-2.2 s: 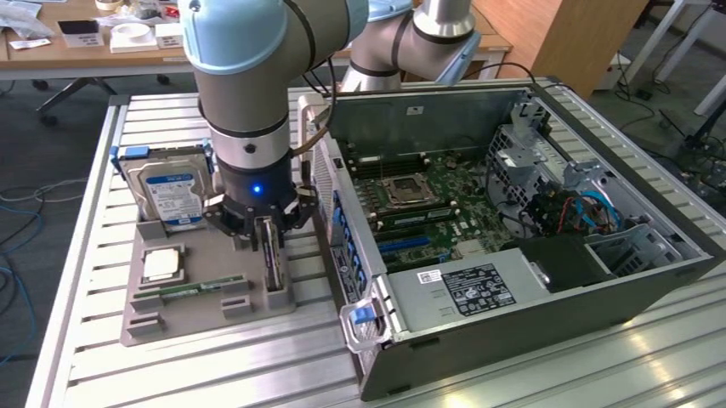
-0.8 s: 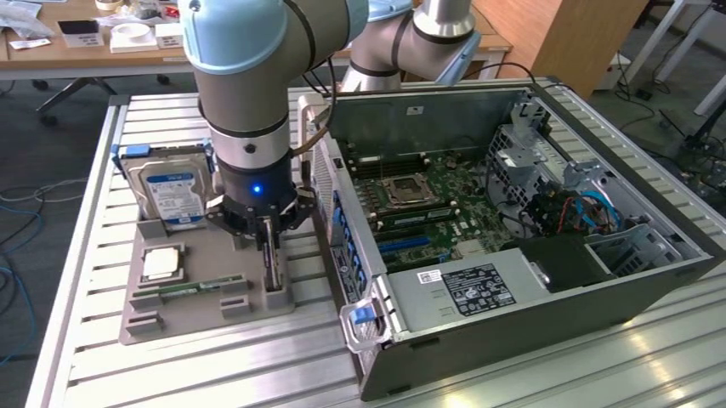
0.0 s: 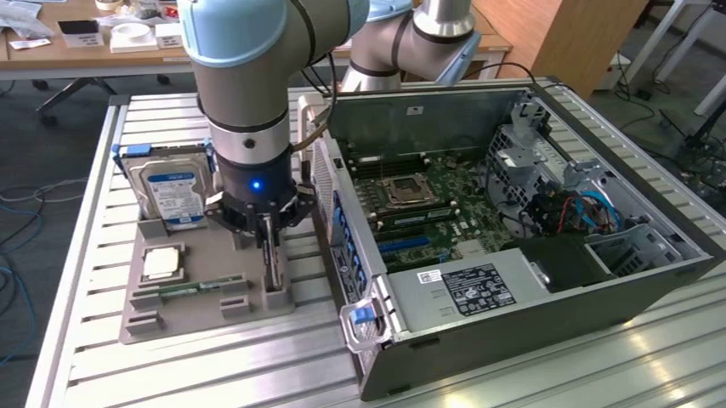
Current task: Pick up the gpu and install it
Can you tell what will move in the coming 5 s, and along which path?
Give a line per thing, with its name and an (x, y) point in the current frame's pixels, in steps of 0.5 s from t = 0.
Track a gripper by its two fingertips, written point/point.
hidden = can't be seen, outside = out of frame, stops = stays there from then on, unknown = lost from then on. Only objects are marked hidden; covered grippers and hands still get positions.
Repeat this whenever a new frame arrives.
graphics card: (269, 247) (268, 241) (268, 236) (266, 225) (265, 214) (264, 203) (262, 191) (261, 181) (260, 175) stops
gripper: (274, 241)/(261, 242) (274, 235)/(261, 236) (273, 227)/(260, 229) (272, 218)/(259, 219) (271, 207)/(257, 209) (270, 196)/(255, 198) (269, 186)/(254, 187) (268, 176)/(253, 177) (267, 169)/(252, 170) stops

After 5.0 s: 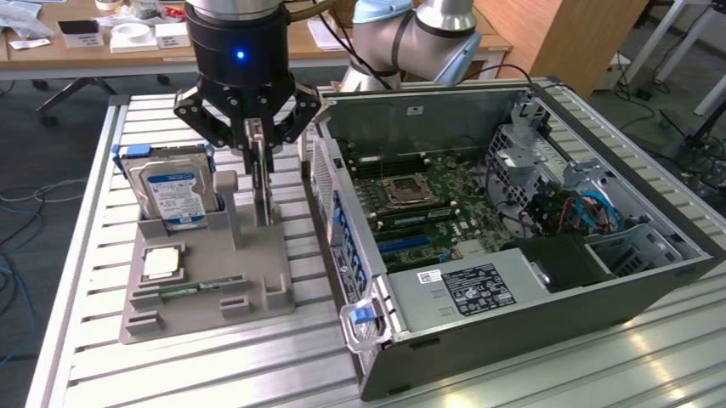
graphics card: (260, 171) (259, 168) (259, 163) (259, 158) (259, 156) (259, 155) (258, 153) stops
gripper: (267, 167)/(251, 169) (267, 164)/(251, 165) (266, 157)/(250, 158) (266, 151)/(249, 151) (266, 149)/(249, 150) (266, 148)/(249, 150) (265, 146)/(248, 147) (265, 142)/(248, 143) stops

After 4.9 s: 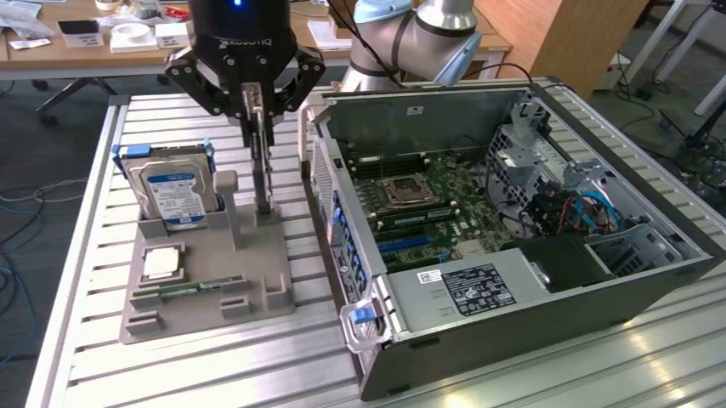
graphics card: (259, 147) (262, 146) (265, 145) (268, 144) (272, 143) (276, 142) (280, 142) (285, 142) (290, 142) (297, 140) (304, 139)
gripper: (267, 141)/(250, 142) (272, 140)/(255, 141) (275, 140)/(258, 141) (277, 140)/(260, 141) (279, 140)/(262, 140) (282, 139)/(265, 140) (286, 139)/(270, 140) (291, 138)/(274, 139) (296, 138)/(279, 139) (301, 137)/(285, 138) (308, 137)/(291, 138)

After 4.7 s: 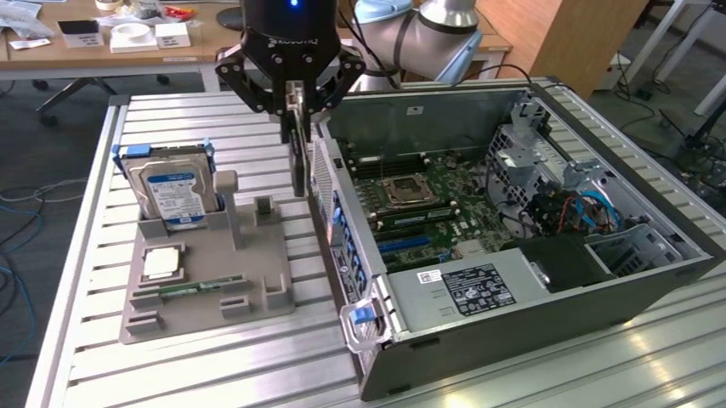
graphics card: (299, 139) (307, 139) (315, 138) (324, 137) (333, 137) (341, 136) (351, 136) (360, 135) (370, 134) (379, 133) (388, 132)
gripper: (304, 137)/(287, 138) (310, 137)/(294, 137) (318, 136)/(302, 137) (326, 135)/(310, 136) (334, 134)/(319, 135) (343, 133)/(327, 134) (352, 132)/(336, 133) (360, 131)/(345, 132) (370, 130)/(355, 131) (379, 129)/(364, 130) (388, 128)/(373, 129)

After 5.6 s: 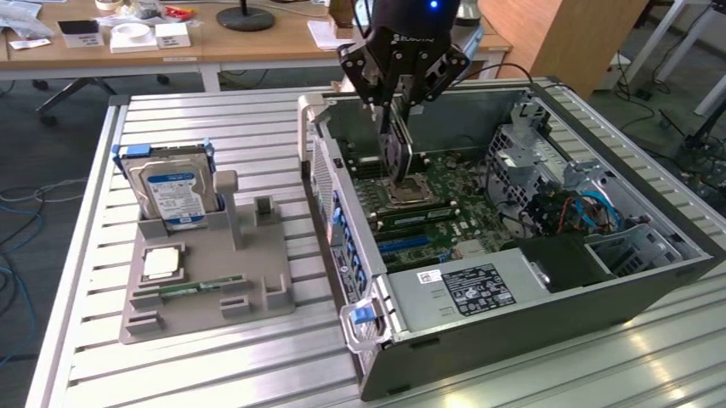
graphics card: (398, 131) (405, 131) (413, 130) (419, 129) (426, 129) (429, 128) (430, 128) (433, 128) (439, 128) (449, 127) (455, 126)
gripper: (397, 127)/(383, 128) (405, 126)/(391, 127) (412, 125)/(398, 126) (419, 125)/(405, 125) (426, 124)/(412, 125) (428, 124)/(415, 124) (428, 124)/(415, 124) (431, 123)/(418, 124) (439, 123)/(425, 123) (448, 122)/(434, 122) (455, 121)/(442, 122)

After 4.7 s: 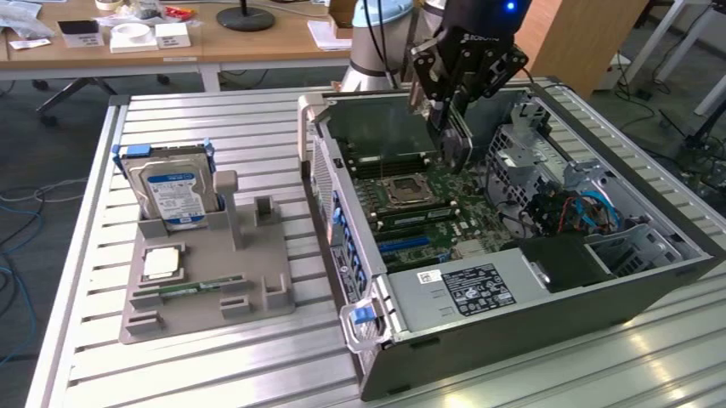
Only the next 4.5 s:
graphics card: (453, 127) (456, 126) (456, 126) (457, 126) (461, 125) (467, 125) (471, 124) (477, 123) (483, 123) (490, 122)
gripper: (451, 122)/(438, 122) (455, 121)/(442, 122) (455, 121)/(442, 122) (455, 121)/(442, 122) (459, 121)/(446, 121) (466, 120)/(453, 121) (471, 120)/(459, 120) (476, 119)/(464, 120) (483, 118)/(470, 119) (490, 118)/(478, 118)

